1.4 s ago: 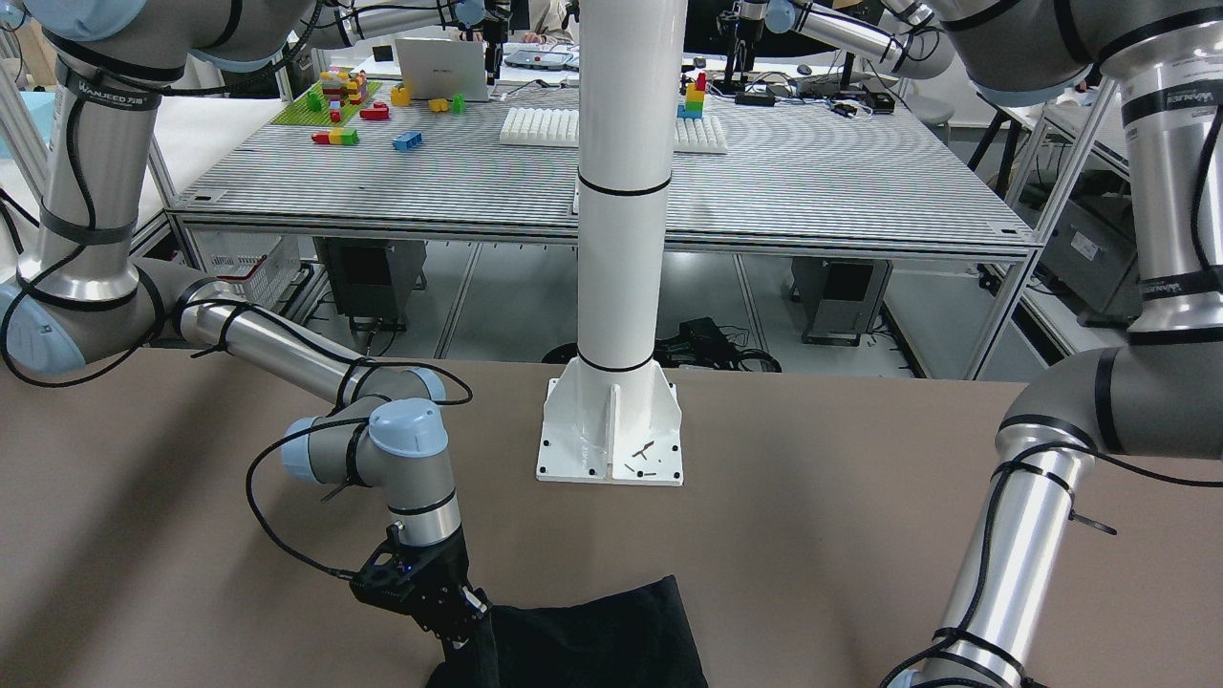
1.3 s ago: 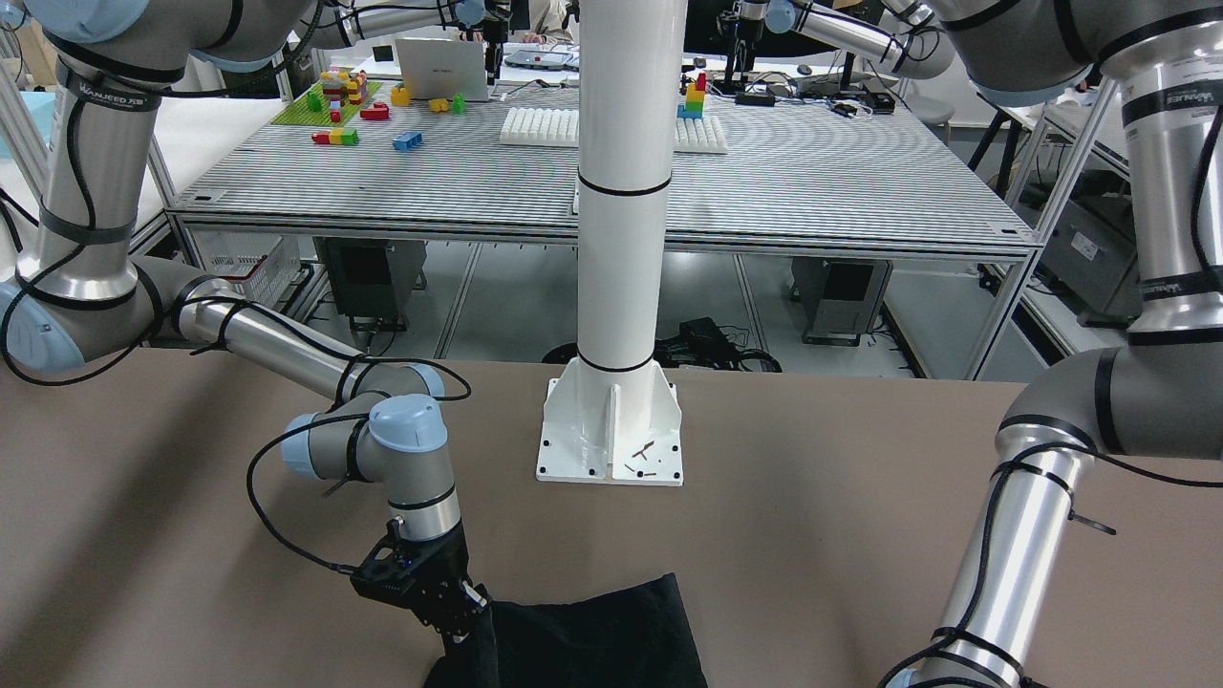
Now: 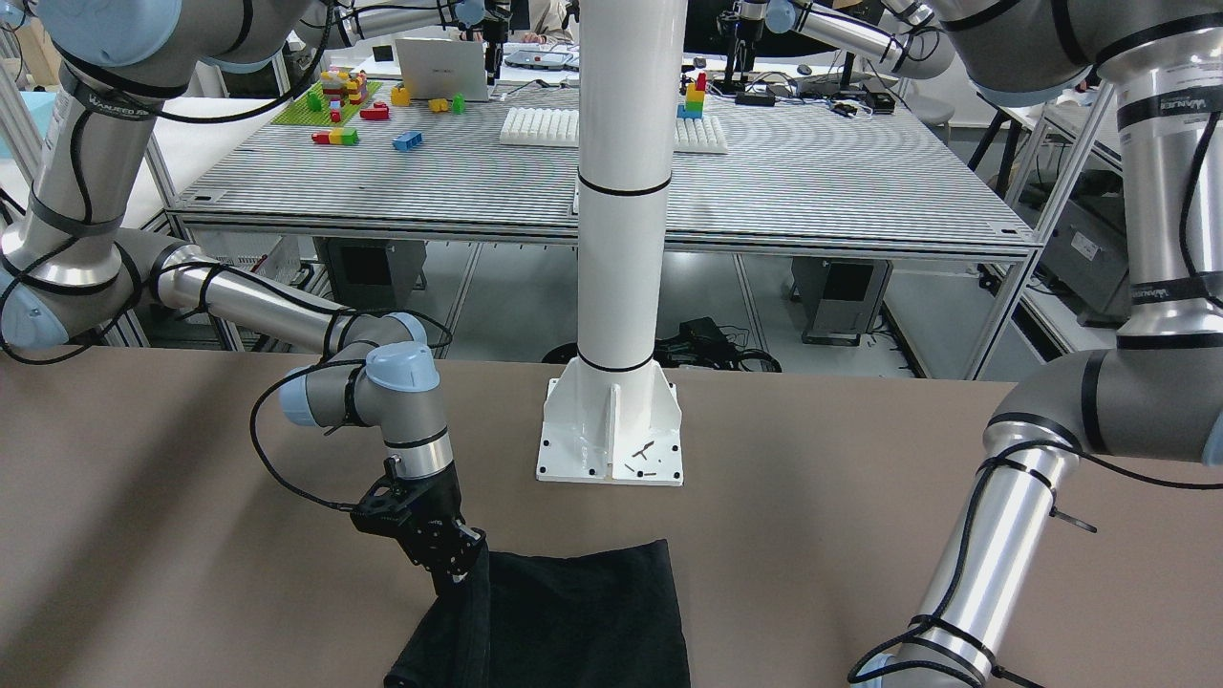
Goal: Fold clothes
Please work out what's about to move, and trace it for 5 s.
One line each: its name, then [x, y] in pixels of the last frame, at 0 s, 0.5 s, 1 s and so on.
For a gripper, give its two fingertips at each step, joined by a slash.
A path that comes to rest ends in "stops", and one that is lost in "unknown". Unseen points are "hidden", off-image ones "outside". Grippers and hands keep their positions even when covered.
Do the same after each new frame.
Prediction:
left gripper: [453, 581]/[462, 579] [435, 605]/[496, 609] [425, 630]/[501, 634] [416, 655]/[499, 658] [408, 680]/[497, 681] [388, 686]/[480, 686] [364, 686]/[456, 686] [376, 664]/[460, 664] [418, 619]/[486, 619] [459, 575]/[512, 575] [464, 567]/[503, 567]

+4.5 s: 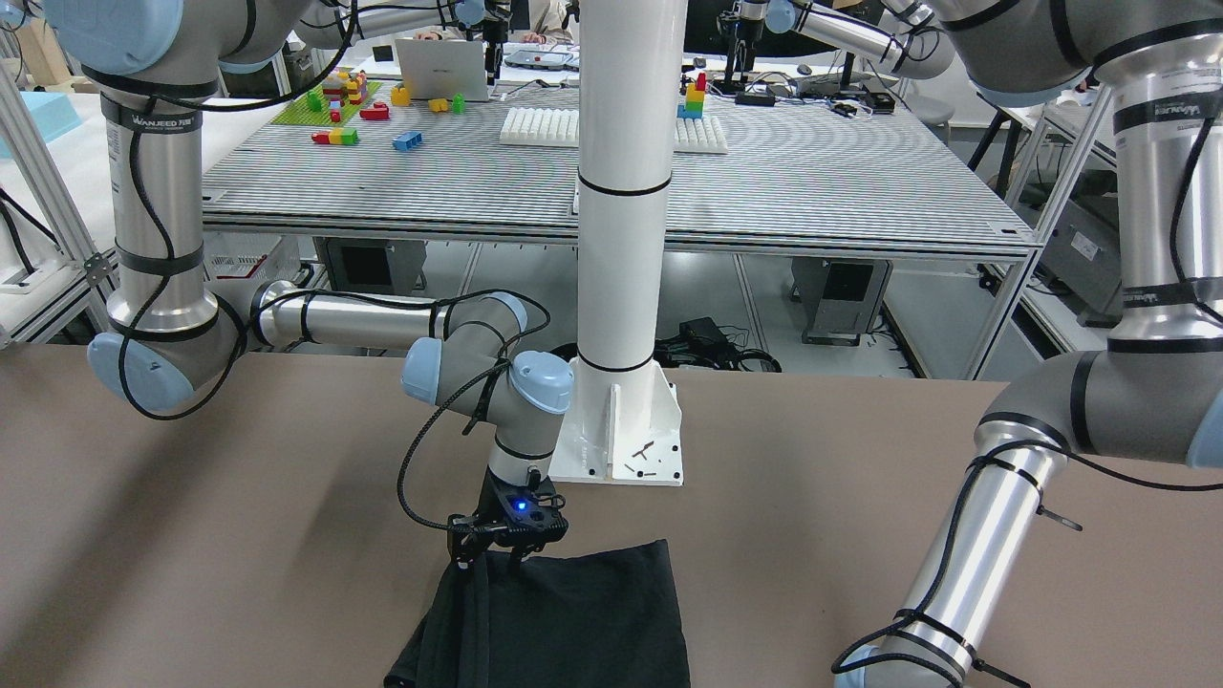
left gripper: [462, 571]/[514, 571] [464, 567]/[502, 567] [465, 562]/[489, 563] [466, 557]/[477, 558] [461, 549]/[470, 551] [455, 541]/[464, 543] [440, 552]/[472, 550] [425, 562]/[479, 557] [411, 585]/[481, 578] [401, 631]/[476, 623] [391, 676]/[470, 668]

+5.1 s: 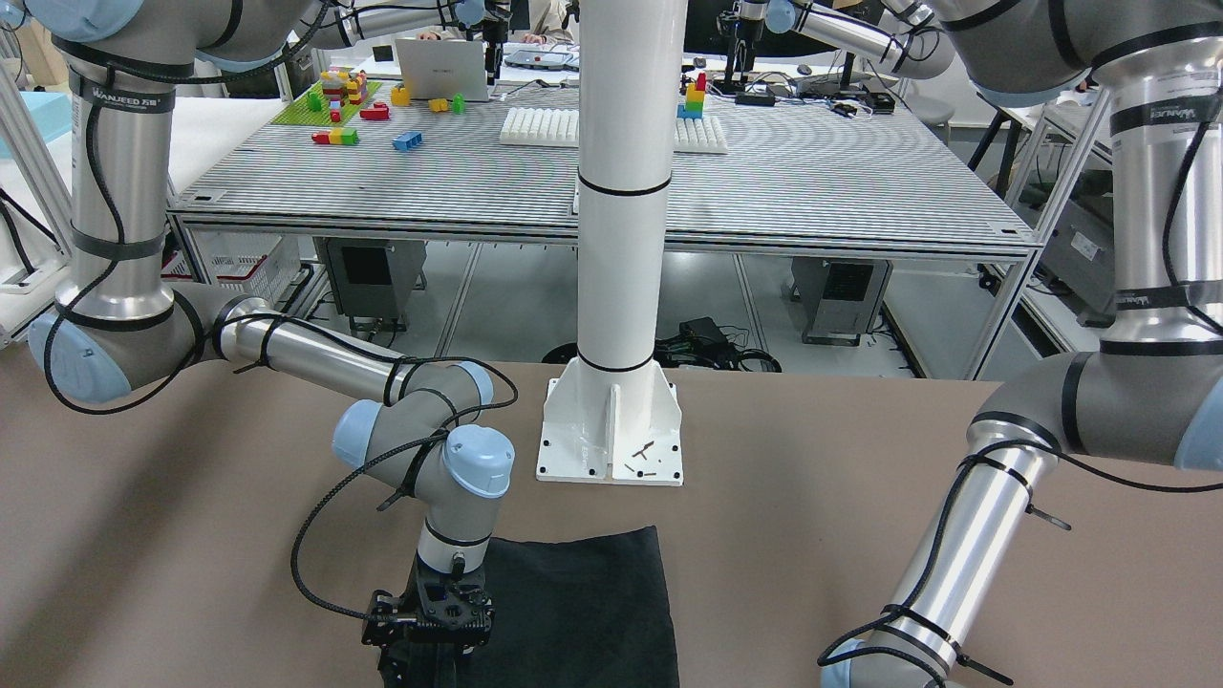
black garment: [539, 615] [539, 615] [539, 615] [539, 615] [539, 615] [539, 615] [539, 615] [539, 615] [539, 615] [571, 622] [608, 630]
left gripper: [388, 686]/[468, 680] [351, 683]/[434, 682] [327, 680]/[411, 682] outside outside outside outside outside outside outside outside

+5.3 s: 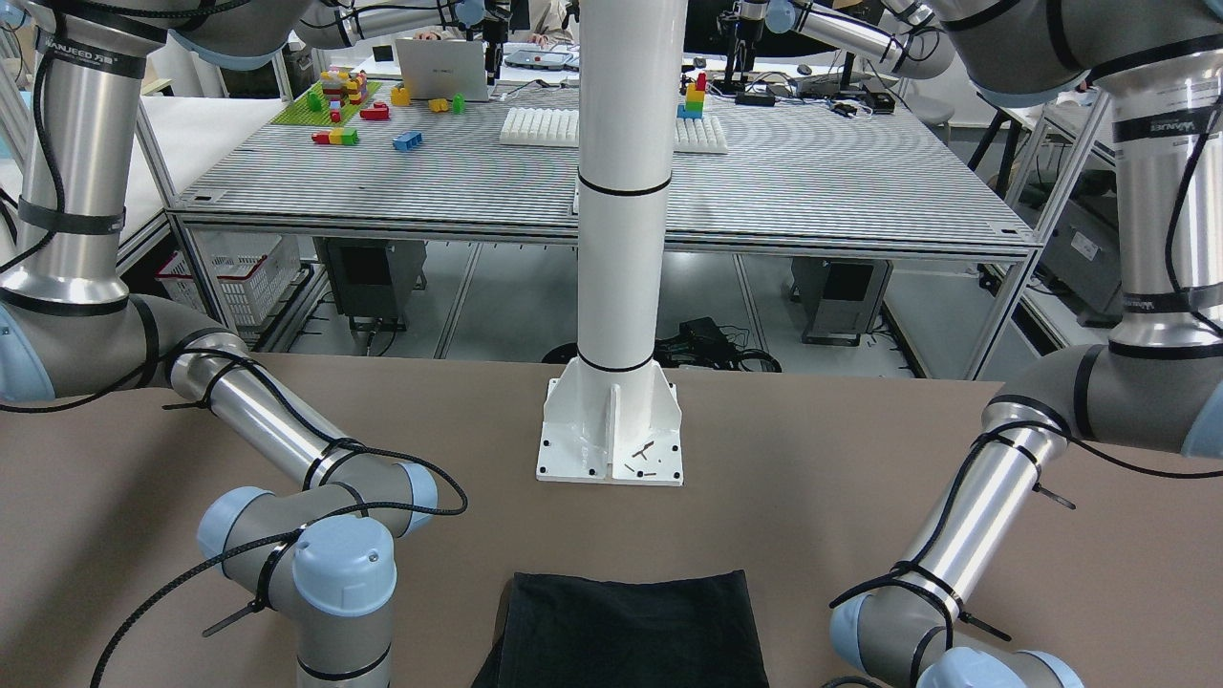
left gripper: outside outside outside outside outside [419, 686]/[459, 686] [420, 686]/[460, 686] [422, 686]/[460, 686] [431, 677]/[470, 684] [455, 646]/[497, 672] [470, 645]/[506, 668]
right gripper: outside [826, 686]/[881, 686] [788, 661]/[840, 662] [749, 624]/[794, 627] [728, 593]/[765, 600] [718, 577]/[747, 584] [722, 577]/[744, 583] [726, 577]/[740, 582] stops

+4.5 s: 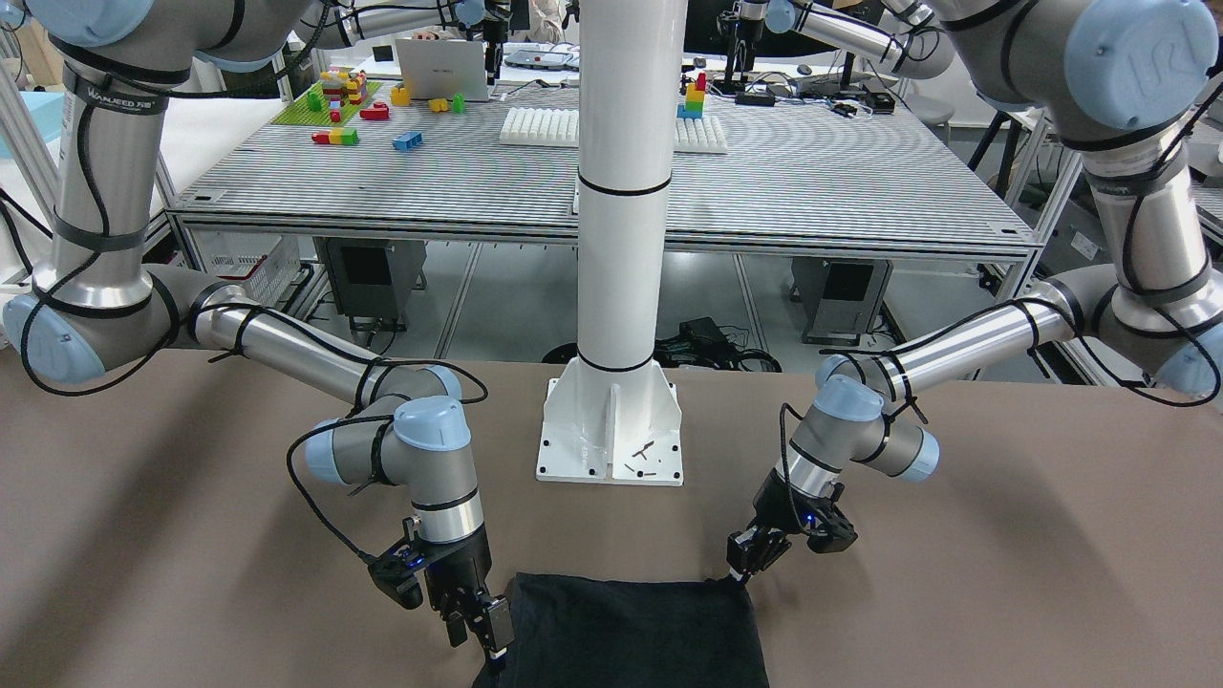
black garment: [627, 634] [627, 634] [627, 634] [627, 634] [628, 634] [630, 633] [625, 625] [602, 594] [580, 564] [575, 578] [571, 599]
left gripper: [457, 644]/[499, 671] [471, 645]/[506, 668] [486, 645]/[514, 665] [501, 646]/[521, 662] [508, 639]/[524, 650] [515, 631]/[527, 638] [517, 608]/[527, 612] [509, 544]/[518, 549] [500, 480]/[509, 486] [484, 516]/[493, 521] [467, 566]/[477, 571]
right gripper: [732, 577]/[740, 581] [732, 577]/[740, 581] [732, 577]/[740, 581] [732, 577]/[740, 581] [729, 573]/[737, 576] [726, 568]/[734, 571] [720, 550]/[728, 554] [705, 497]/[714, 501] [690, 444]/[699, 448] [691, 481]/[703, 486] [694, 531]/[709, 537]

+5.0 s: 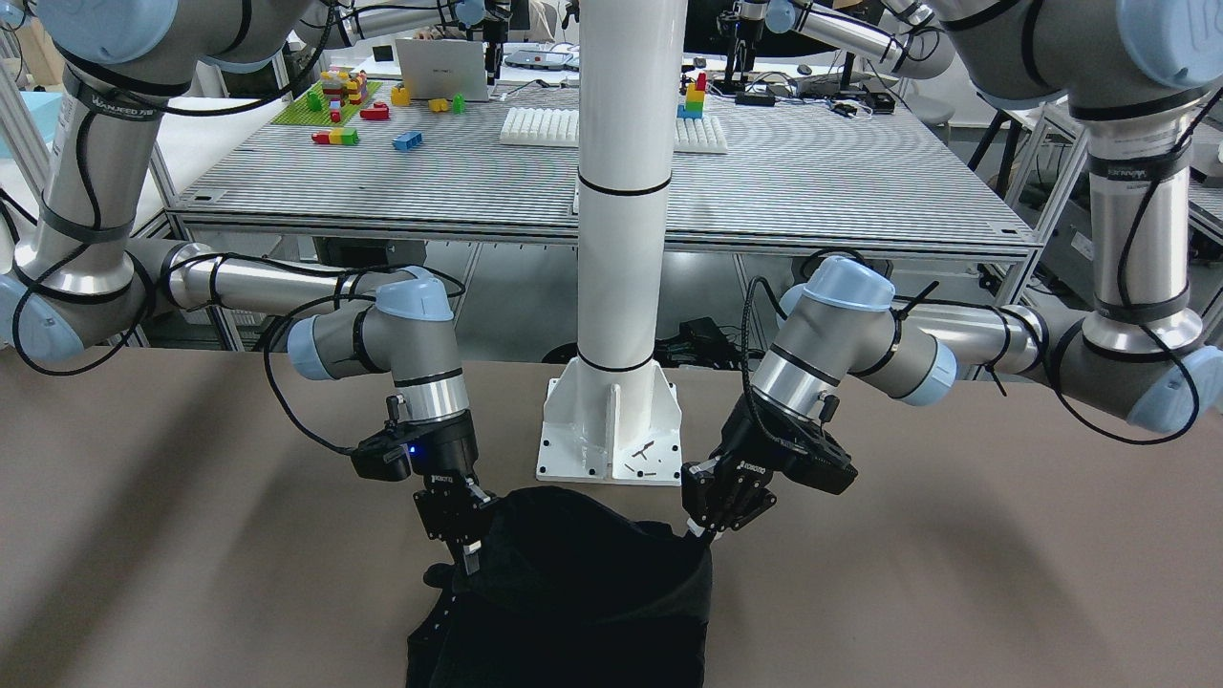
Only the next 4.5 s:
black garment: [571, 600] [562, 629] [552, 659] [546, 664] [541, 665] [537, 666] [533, 667] [528, 666] [522, 664] [516, 661]
left gripper: [466, 568]/[476, 573] [452, 624]/[463, 627] [438, 680]/[449, 680] [447, 686]/[458, 686] [460, 686]/[476, 686] [473, 686]/[500, 686] [485, 686]/[524, 686] outside outside outside

